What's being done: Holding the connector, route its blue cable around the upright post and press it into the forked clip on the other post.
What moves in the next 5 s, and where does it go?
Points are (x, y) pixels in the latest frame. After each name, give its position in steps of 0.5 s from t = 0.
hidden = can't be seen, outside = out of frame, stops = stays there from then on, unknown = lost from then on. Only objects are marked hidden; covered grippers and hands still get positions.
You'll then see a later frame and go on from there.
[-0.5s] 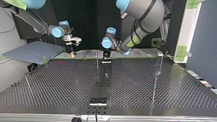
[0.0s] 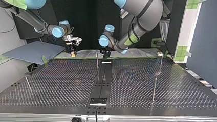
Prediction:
robot's left gripper: (102, 55) (100, 53) (100, 51) (99, 50) (99, 50) (99, 49) (99, 48) (102, 49) (106, 46) (109, 41) (112, 38)

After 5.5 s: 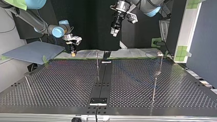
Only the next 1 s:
robot's left gripper: (113, 34) (119, 30) (122, 24)
robot's right gripper: (74, 54) (74, 54) (71, 57)

